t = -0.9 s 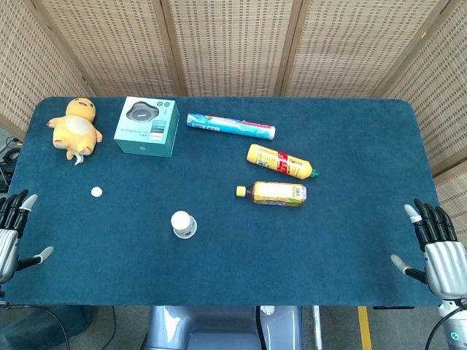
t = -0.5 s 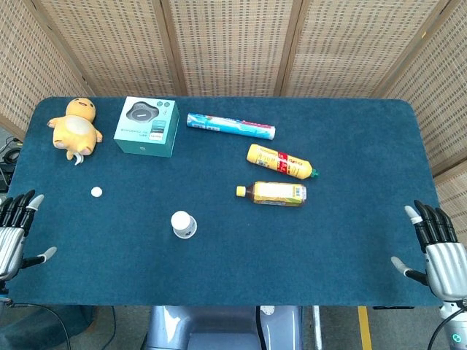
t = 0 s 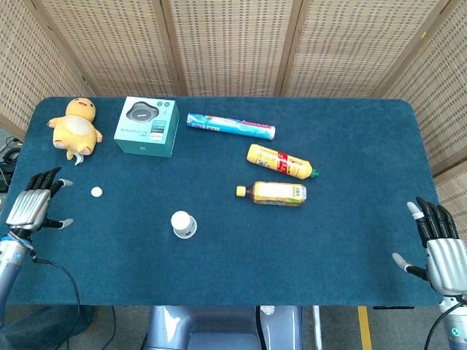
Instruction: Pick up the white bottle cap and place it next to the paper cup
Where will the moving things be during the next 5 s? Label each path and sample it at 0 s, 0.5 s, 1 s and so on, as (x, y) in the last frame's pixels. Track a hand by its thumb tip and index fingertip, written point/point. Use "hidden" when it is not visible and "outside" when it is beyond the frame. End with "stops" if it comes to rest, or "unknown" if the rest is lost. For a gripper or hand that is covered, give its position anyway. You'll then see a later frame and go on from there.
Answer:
white bottle cap: (96, 192) (96, 192) (96, 192) (96, 192) (96, 192) (110, 192) (142, 195) (169, 197) (177, 199) (180, 201) (180, 202)
left robot hand: (72, 220)/(71, 183) (86, 199)/(87, 179) (95, 198)/(96, 182) (95, 198)/(96, 184) (94, 198)/(94, 187) (108, 197)/(109, 186) (139, 201)/(142, 189) (166, 202)/(169, 190) (174, 203)/(177, 193) (177, 205)/(181, 194) (173, 207)/(182, 172)

